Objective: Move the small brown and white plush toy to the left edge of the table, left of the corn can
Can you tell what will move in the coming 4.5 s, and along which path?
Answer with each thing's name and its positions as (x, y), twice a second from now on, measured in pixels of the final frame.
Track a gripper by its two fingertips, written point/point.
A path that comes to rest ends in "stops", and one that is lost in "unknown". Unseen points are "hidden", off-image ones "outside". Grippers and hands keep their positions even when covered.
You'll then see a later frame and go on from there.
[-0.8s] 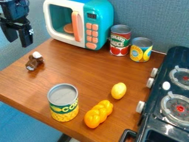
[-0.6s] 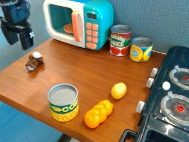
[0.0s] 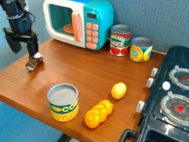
small brown and white plush toy: (35, 61) (37, 61) (39, 60) (34, 57) (24, 76) (21, 79) (18, 82) (17, 89) stops
black robot gripper: (17, 52)/(33, 56) (26, 61)/(41, 64) (32, 66)/(44, 68) (27, 64)/(33, 66) (16, 83)/(22, 86) (12, 85)/(21, 87) (7, 86)/(21, 89) (10, 72)/(29, 73) (42, 59)/(57, 61) (61, 50)/(75, 54)

